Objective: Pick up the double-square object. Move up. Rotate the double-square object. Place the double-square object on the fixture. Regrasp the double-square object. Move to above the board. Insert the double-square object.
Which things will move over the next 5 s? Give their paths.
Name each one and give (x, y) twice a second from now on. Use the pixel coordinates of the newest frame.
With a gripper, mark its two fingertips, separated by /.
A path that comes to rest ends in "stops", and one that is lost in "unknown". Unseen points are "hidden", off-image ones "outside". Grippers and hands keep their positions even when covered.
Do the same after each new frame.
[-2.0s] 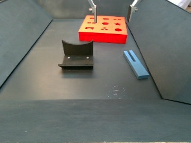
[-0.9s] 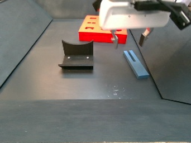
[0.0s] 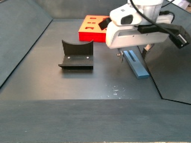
blue slotted double-square block: (136, 64) (136, 64) (133, 65) (134, 65) (135, 64) (137, 57) (130, 49) (127, 45) stops
gripper: (122, 61)/(141, 58) (122, 67)/(141, 63) (127, 66)/(136, 64) (129, 65)/(137, 63) (130, 65)/(138, 63) (130, 57)/(139, 56) (123, 49)/(133, 48) (119, 46)/(130, 45) (119, 45)/(130, 46) (119, 44)/(130, 47) (120, 43)/(129, 48)

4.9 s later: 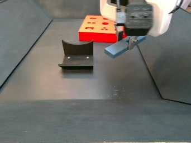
blue slotted double-square block: (125, 45) (126, 45) (128, 45) (128, 45) (128, 47) (128, 47) (128, 47) (127, 53) (125, 59) (124, 64) (122, 70)
gripper: (120, 43)/(129, 48) (122, 43)/(127, 48) (123, 42)/(125, 48) (125, 43)/(123, 48) (127, 43)/(121, 48) (129, 44)/(120, 47) (130, 45)/(119, 46) (130, 46)/(119, 47) (128, 57)/(118, 58) (126, 65)/(116, 66) (131, 63)/(110, 65)

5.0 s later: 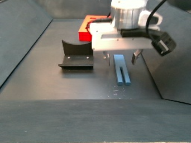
gripper: (131, 63)/(110, 65) (134, 52)/(111, 54) (137, 42)/(113, 45) (134, 43)/(115, 51) (130, 42)/(118, 53) (126, 41)/(123, 54) (122, 41)/(128, 54) (118, 42)/(132, 53) (115, 43)/(135, 52) (113, 45)/(137, 50) (112, 47)/(137, 48)

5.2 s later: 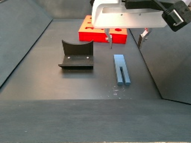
gripper: (112, 47)/(137, 47) (112, 54)/(136, 54) (111, 63)/(133, 63) (110, 68)/(131, 67) stops

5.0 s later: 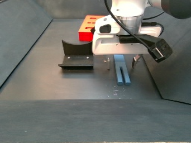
blue slotted double-square block: (122, 70) (122, 64) (125, 54) (128, 42) (132, 27) (119, 30) (104, 34) (91, 34) (81, 25) (76, 15) (78, 19)
gripper: (110, 68)/(131, 67) (116, 63)/(126, 63) (117, 53)/(128, 53) (119, 42)/(131, 42) (122, 25)/(135, 25) (111, 28)/(122, 29) (98, 33)/(108, 33) (87, 35)/(97, 35) (72, 21)/(83, 22) (71, 14)/(82, 14) (71, 13)/(83, 13)

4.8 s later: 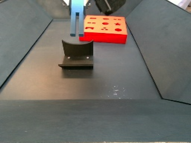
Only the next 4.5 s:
blue slotted double-square block: (77, 14) (78, 25) (79, 42) (78, 46) stops
gripper: (71, 13)/(83, 13) (72, 18)/(83, 18) (73, 38)/(83, 37) (72, 45)/(82, 44) (66, 43)/(87, 43) (63, 28)/(86, 27) (60, 10)/(85, 9) outside stops

